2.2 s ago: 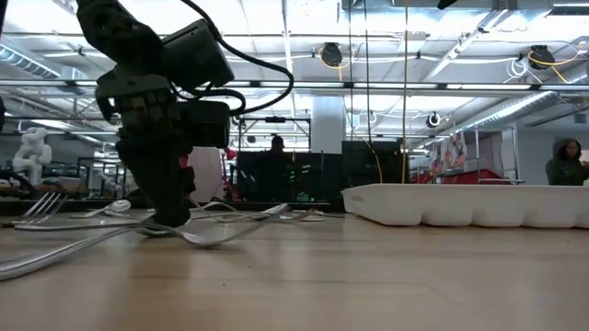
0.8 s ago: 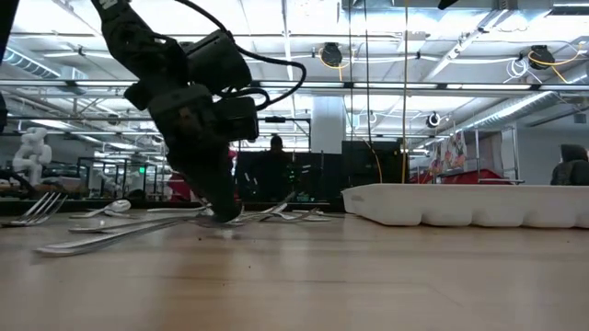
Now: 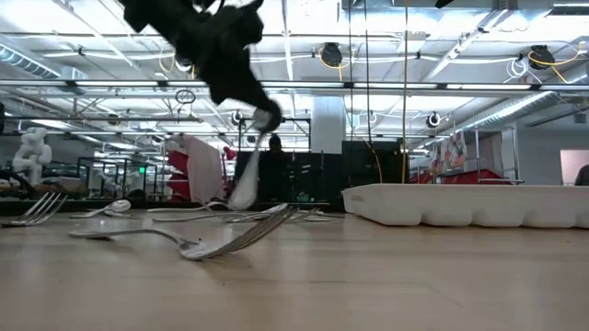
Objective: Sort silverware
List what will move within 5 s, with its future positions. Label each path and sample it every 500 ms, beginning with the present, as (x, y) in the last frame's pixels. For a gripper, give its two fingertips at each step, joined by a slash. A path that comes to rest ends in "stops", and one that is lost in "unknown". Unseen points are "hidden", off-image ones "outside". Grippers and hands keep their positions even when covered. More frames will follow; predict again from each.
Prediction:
silver spoon: (253, 158) (327, 64) (391, 77) (399, 116) (407, 156) (411, 179) hidden hidden hidden hidden hidden
silver fork: (181, 240) (181, 240) (181, 240) (181, 240) (181, 240) (181, 240) (181, 240) (181, 240) (181, 240) (181, 240) (167, 243)
robot's left gripper: (272, 110)/(272, 110) (312, 38)/(312, 38) (373, 56)/(373, 56) (401, 114)/(401, 114) (407, 160)/(407, 160) (395, 182)/(399, 181) (391, 166)/(400, 162) (301, 99)/(303, 96) (210, 121)/(191, 119) (199, 129)/(168, 119) (192, 188)/(149, 184)
robot's right gripper: outside/(437, 9) outside/(436, 8) outside/(436, 8) outside/(436, 8) outside/(436, 8) outside/(436, 8) outside/(436, 8) outside/(436, 8) outside/(433, 11) (430, 31)/(432, 44) (423, 29)/(427, 43)

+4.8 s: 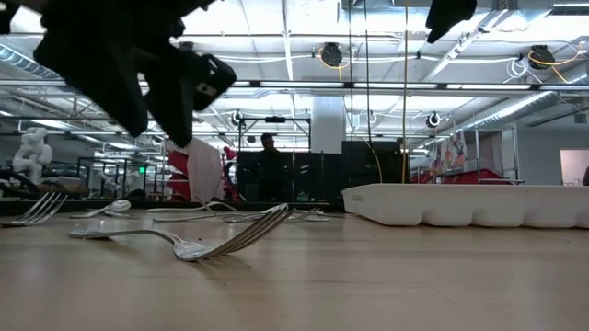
silver fork: (181, 240) (145, 248) (179, 242) (241, 188) (306, 122) (372, 57) (411, 79) (444, 123) (448, 156) (443, 177) hidden
robot's left gripper: (185, 145)/(145, 135) (165, 259)/(109, 255) (135, 300)/(130, 300) (224, 196)/(223, 196) (322, 58)/(323, 56) (372, 58)/(373, 57) (432, 61)/(433, 59) (444, 115)/(445, 114) (449, 145)/(450, 144) (451, 182)/(452, 181) (450, 190)/(458, 183)
robot's right gripper: (426, 31)/(429, 44) (422, 29)/(426, 42) (422, 26)/(426, 41) (421, 25)/(425, 41) (420, 23)/(425, 40) outside outside outside outside stops

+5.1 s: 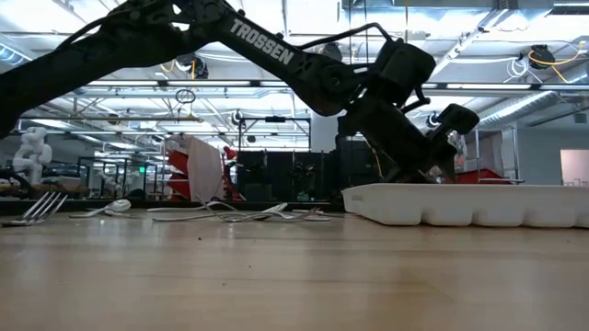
robot's left gripper: (450, 191)/(459, 184) (490, 155)/(498, 144) (447, 78)/(456, 66) outside outside outside outside outside outside (103, 2)/outside (103, 3)/outside
robot's right gripper: outside outside outside outside outside/(354, 2) (333, 48)/(342, 40) (314, 58)/(321, 59) (312, 112)/(321, 114) (311, 170)/(326, 168) (316, 193)/(333, 192) (310, 209)/(330, 209)

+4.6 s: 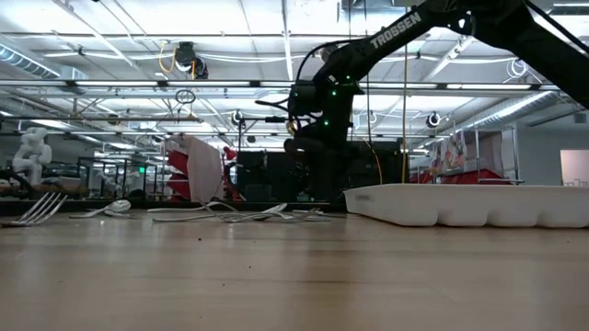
robot's right gripper: (313, 192)/(331, 192) (311, 217)/(332, 216) (328, 232)/(330, 232) (320, 206)/(320, 206) (298, 172)/(298, 172) (296, 182)/(298, 182) (296, 217)/(301, 213) (309, 217)/(311, 215) (315, 216)/(315, 215) (312, 215)/(311, 215) (297, 206)/(297, 205)

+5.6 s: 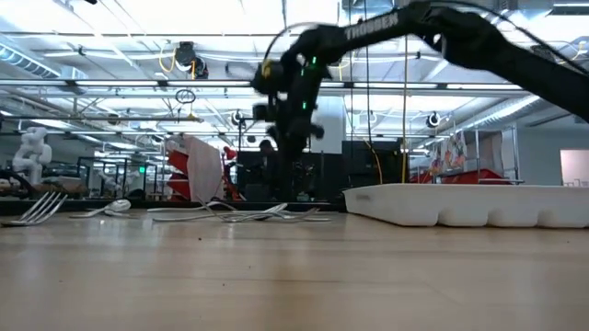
robot's left gripper: (100, 5)/(106, 0) (100, 5)/(106, 0) (100, 5)/outside (100, 5)/outside (100, 27)/(106, 23) (109, 38)/(114, 34) (118, 32)/(124, 27) (215, 60)/(221, 56) (276, 160)/(278, 159) (277, 196)/(277, 196) (259, 216)/(259, 216)
robot's right gripper: (280, 176)/(279, 176) (250, 173)/(247, 167) (299, 187)/(298, 186) (310, 192)/(310, 192) (324, 198)/(324, 198) (327, 209)/(327, 209) (293, 145)/(293, 145) (323, 6)/(323, 6) outside outside outside

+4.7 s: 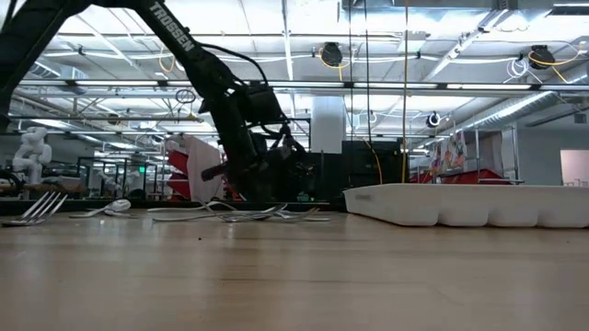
silver fork: (260, 215) (260, 215) (260, 215) (269, 218) (279, 221) stops
silver spoon: (223, 215) (223, 215) (223, 215) (244, 216) (270, 218) (281, 219) stops
robot's left gripper: (260, 203)/(260, 203) (259, 229)/(259, 229) (256, 237)/(256, 237) (311, 211)/(311, 211) (233, 84)/(233, 84) (153, 7)/(153, 7) (123, 6)/(123, 5) stops
robot's right gripper: outside outside (371, 32)/(371, 32) (364, 91)/(364, 91) (337, 124)/(345, 127) (280, 165)/(298, 169) (275, 211)/(299, 212) (275, 215)/(299, 217) (293, 229)/(298, 230) (298, 219)/(298, 219) (297, 184)/(297, 184)

